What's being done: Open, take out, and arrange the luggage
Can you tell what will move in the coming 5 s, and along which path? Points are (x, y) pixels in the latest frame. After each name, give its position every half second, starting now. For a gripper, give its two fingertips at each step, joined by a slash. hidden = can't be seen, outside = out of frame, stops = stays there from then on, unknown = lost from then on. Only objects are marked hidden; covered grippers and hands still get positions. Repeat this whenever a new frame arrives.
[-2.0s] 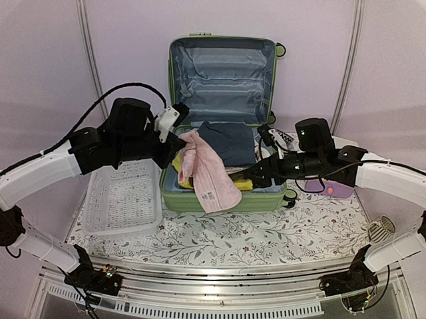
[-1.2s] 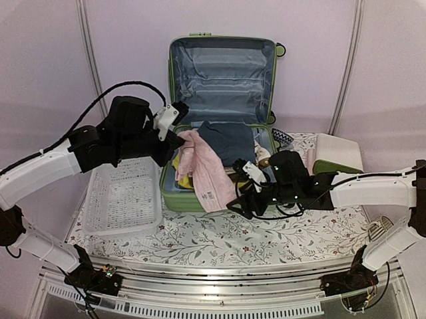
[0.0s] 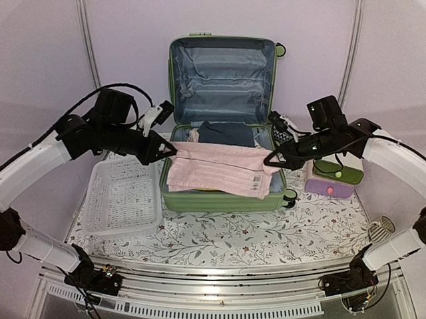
pink towel: (221, 169) (226, 156) (226, 151) stops
robot's left gripper: (174, 151)/(175, 151) (187, 136)/(187, 137) (172, 126)/(185, 130) (173, 137)/(182, 134) (182, 146)/(190, 140) (188, 147)/(195, 140) (188, 149)/(195, 143) (188, 144)/(192, 141) (190, 142)/(193, 140) (186, 143)/(192, 140) (180, 147)/(189, 141)
robot's right gripper: (265, 163)/(266, 163) (258, 136)/(259, 136) (262, 134)/(272, 132) (263, 137)/(271, 140) (257, 136)/(264, 142) (257, 138)/(264, 145) (257, 144)/(264, 149) (258, 139)/(262, 143) (258, 140)/(260, 142) (258, 128)/(258, 128) (256, 128)/(257, 128)

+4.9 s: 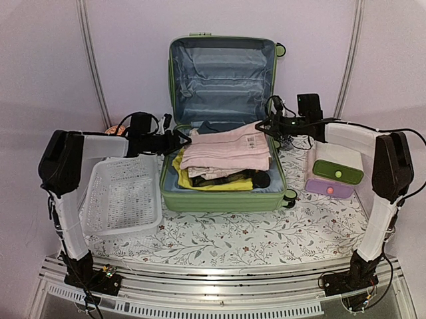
robot's left gripper: (181, 146)/(190, 141) (182, 150)/(192, 144) (179, 152)/(190, 146) (177, 153)/(189, 148) (177, 154)/(189, 149) (177, 153)/(188, 148) (176, 152)/(188, 147) (176, 152)/(188, 148) (176, 152)/(188, 147) (176, 152)/(188, 147) (174, 148)/(186, 144)
robot's right gripper: (256, 127)/(257, 128) (257, 128)/(258, 128) (256, 134)/(266, 139) (261, 154)/(272, 161) (258, 153)/(264, 163) (258, 147)/(262, 161) (260, 149)/(265, 161) (259, 149)/(266, 162) (257, 150)/(264, 163) (260, 152)/(261, 154) (266, 142)/(266, 143)

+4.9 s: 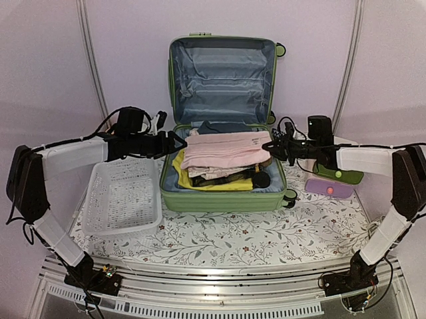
pink towel: (227, 148) (231, 147) (225, 146) (221, 147) (219, 146) (215, 147) (212, 148) (213, 149) (215, 146) (215, 147) (212, 148)
robot's left gripper: (175, 149)/(186, 145) (178, 150)/(189, 146) (186, 144)/(197, 140) (183, 150)/(195, 147) (181, 148)/(192, 144) (189, 142)/(196, 139) (185, 139)/(193, 135) (182, 138)/(191, 134) (195, 130)/(205, 127) (208, 142)/(210, 142) (194, 128)/(195, 128)
robot's right gripper: (264, 147)/(264, 148) (276, 135)/(276, 136) (260, 129)/(261, 130) (240, 129)/(241, 130) (229, 129)/(230, 129) (212, 133)/(213, 133) (199, 142)/(203, 143) (195, 138)/(207, 142) (228, 128)/(241, 131) (234, 133)/(247, 136) (232, 137)/(243, 141)

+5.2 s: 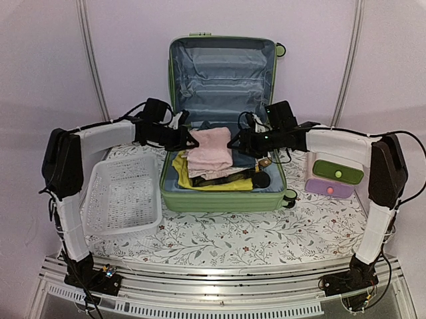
pink towel: (210, 148) (209, 150) (210, 150) (217, 152) (225, 155) (226, 158) (227, 158) (223, 157) (188, 154) (136, 166) (124, 195)
robot's left gripper: (196, 145)/(197, 145) (189, 154)/(197, 151) (185, 149)/(194, 146) (175, 151)/(187, 147) (173, 152)/(188, 147) (175, 151)/(192, 148) (173, 152)/(190, 150) (140, 152)/(160, 150) (109, 143)/(130, 139) (73, 130)/(96, 124) (73, 139)/(98, 134)
robot's right gripper: (228, 146)/(238, 152) (222, 155)/(231, 162) (221, 157)/(224, 159) (232, 153)/(233, 153) (238, 160)/(243, 164) (241, 144)/(250, 151) (240, 150)/(245, 154) (242, 145)/(243, 145) (198, 141)/(199, 142) (127, 156)/(128, 156) (127, 186)/(128, 186)

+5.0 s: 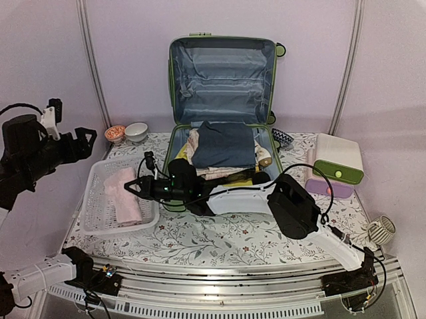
pink towel: (124, 195) (121, 193) (108, 190) (110, 202) (116, 212) (116, 212) (117, 212) (116, 211) (107, 203) (111, 203) (126, 197)
robot's left gripper: (73, 138)/(97, 133) (82, 148)/(106, 144) (66, 142)/(90, 136) (66, 143)/(89, 137) (83, 174)/(105, 165) (100, 228)/(112, 211) (110, 222)/(117, 208) (112, 210)/(113, 209) (101, 190)/(103, 190) (106, 194)/(107, 194) (137, 191)/(147, 191)
robot's right gripper: (127, 187)/(128, 187) (125, 186)/(126, 186) (109, 179)/(109, 179) (119, 183)/(133, 185) (140, 153)/(156, 154) (166, 138)/(185, 136) (187, 132)/(205, 129) (197, 134)/(214, 131) (204, 130)/(220, 128) (208, 133)/(224, 131) (218, 127)/(234, 126)

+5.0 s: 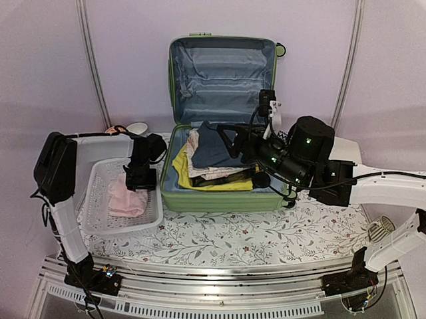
pink towel: (128, 197) (133, 195) (133, 196) (134, 196) (134, 195) (134, 195) (133, 194) (130, 192) (126, 187) stops
white plastic basket: (123, 195) (124, 193) (124, 193) (124, 193) (124, 193) (124, 193) (123, 193) (119, 191) (116, 186) stops
robot's left gripper: (136, 191)/(149, 191) (143, 176)/(144, 175) (152, 185)/(152, 185) (152, 187)/(155, 186) (144, 196)/(154, 194) (146, 214)/(157, 212) (155, 221)/(166, 218) (156, 211)/(163, 210) (141, 202)/(160, 202) (151, 169)/(167, 167) (163, 164)/(178, 162)
robot's right gripper: (218, 127)/(234, 126) (218, 130)/(234, 128) (219, 135)/(235, 133) (234, 156)/(250, 152) (238, 174)/(255, 168) (225, 214)/(233, 209) (218, 201)/(220, 201) (215, 196)/(221, 195) (252, 159)/(268, 158) (273, 154)/(286, 154) (270, 161)/(281, 162)

